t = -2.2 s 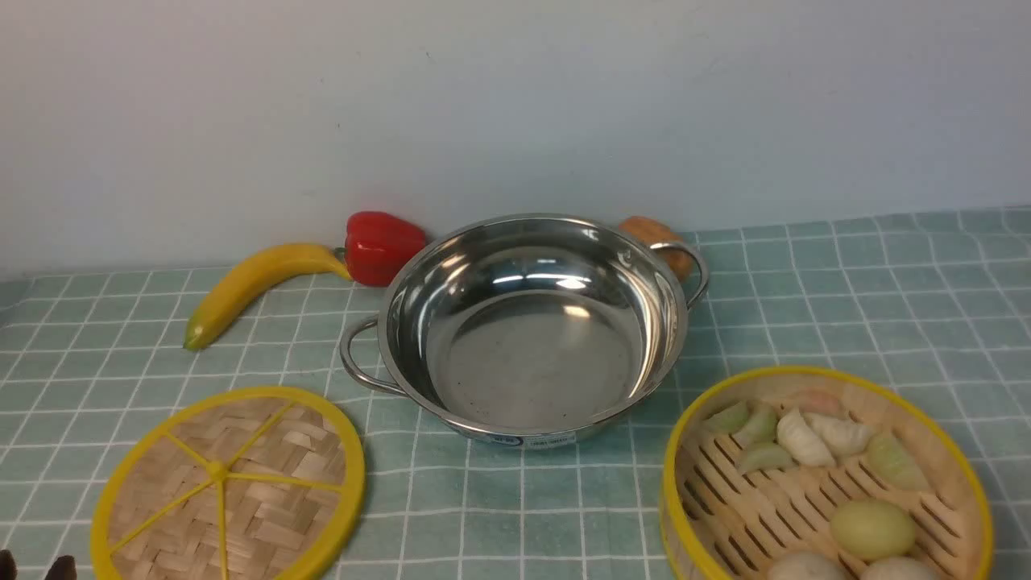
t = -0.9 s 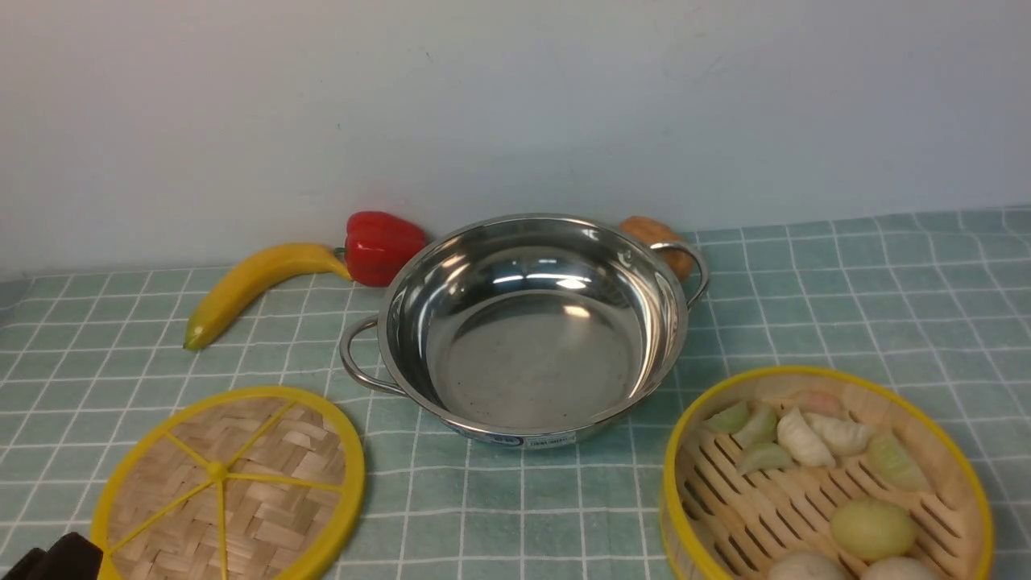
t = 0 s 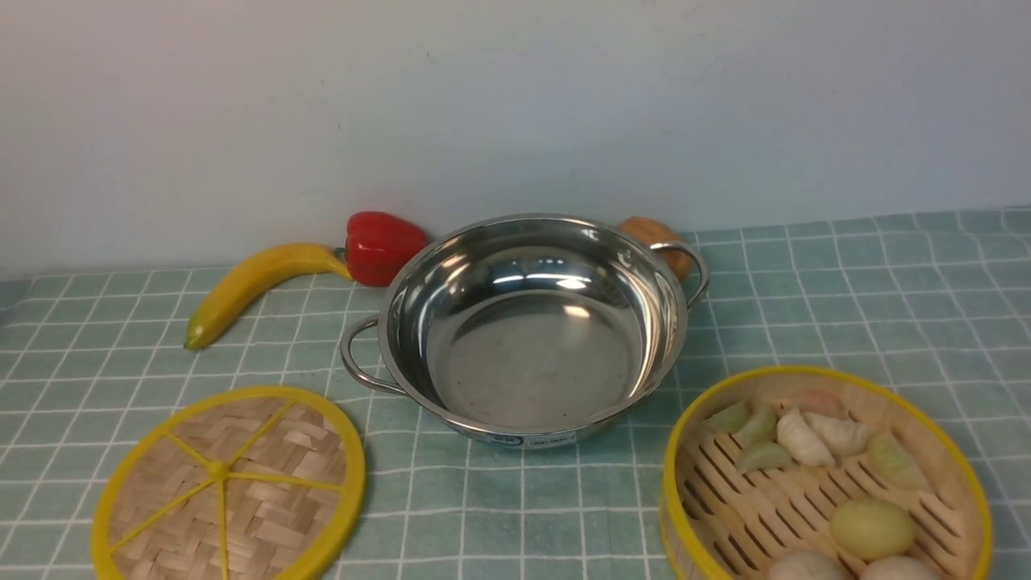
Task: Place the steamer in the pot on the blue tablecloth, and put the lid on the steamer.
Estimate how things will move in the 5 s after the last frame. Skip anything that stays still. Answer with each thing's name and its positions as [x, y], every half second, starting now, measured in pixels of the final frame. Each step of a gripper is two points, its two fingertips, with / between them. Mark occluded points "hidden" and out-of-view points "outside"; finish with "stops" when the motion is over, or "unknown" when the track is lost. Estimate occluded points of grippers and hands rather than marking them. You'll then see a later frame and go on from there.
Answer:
yellow-rimmed bamboo steamer with food: [826, 503] [826, 503] [826, 503] [826, 503] [738, 428] [627, 334] [515, 240] [521, 272] [527, 303] [529, 309] [528, 317]
robot's left gripper: outside [66, 468]/[97, 464] [116, 557]/[146, 554] [114, 552]/[149, 549] [113, 549]/[150, 546] [115, 534]/[152, 531] [116, 529]/[152, 526] [117, 522]/[153, 520] [117, 516]/[154, 513] [117, 488]/[158, 485] [117, 477]/[159, 474]
robot's right gripper: outside outside [1025, 460]/outside [963, 507]/[1002, 513] [1013, 536]/[1025, 537] [900, 259]/[911, 259] [625, 220]/[633, 220] [631, 266]/[638, 265] [633, 286]/[641, 285] [633, 286]/[640, 285] [636, 299]/[643, 299]

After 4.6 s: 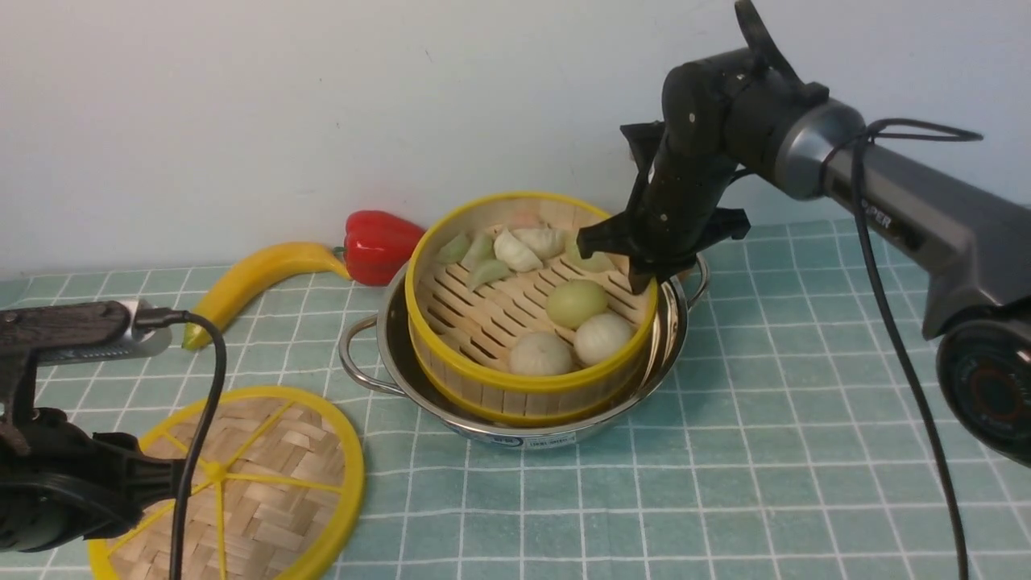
yellow-rimmed woven bamboo lid: [227, 491] [227, 491] [227, 491] [227, 491] [220, 489] [248, 354] [374, 245] [517, 288] [525, 305] stops
robot's left gripper: [117, 483]/[159, 480] [118, 471]/[160, 468] [153, 461]/[192, 458] [193, 434]/[228, 433] [205, 480]/[237, 479] [95, 343]/[115, 346] [423, 210]/[438, 217] [514, 251]/[527, 259] [518, 270]/[530, 277] [519, 267]/[531, 274] [513, 257]/[542, 275]
robot's right gripper: [636, 285]/[643, 284] [633, 300]/[641, 299] [602, 271]/[647, 268] outside outside outside outside outside stops

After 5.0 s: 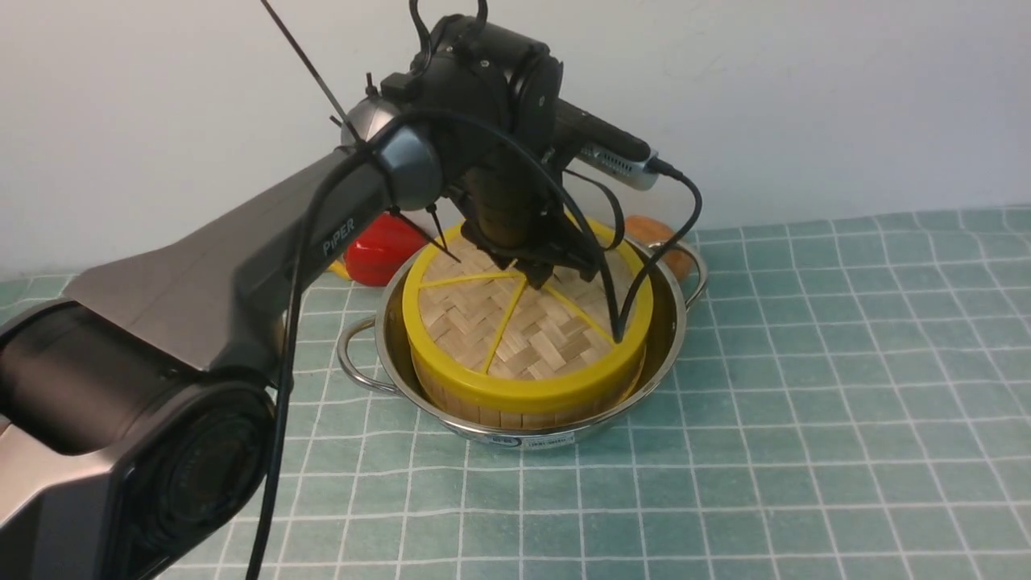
robot's left gripper: [513, 257]/[542, 275] outside outside [334, 198]/[334, 198] [236, 363]/[236, 364] outside outside [37, 519]/[49, 520] [41, 523]/[60, 526] stops

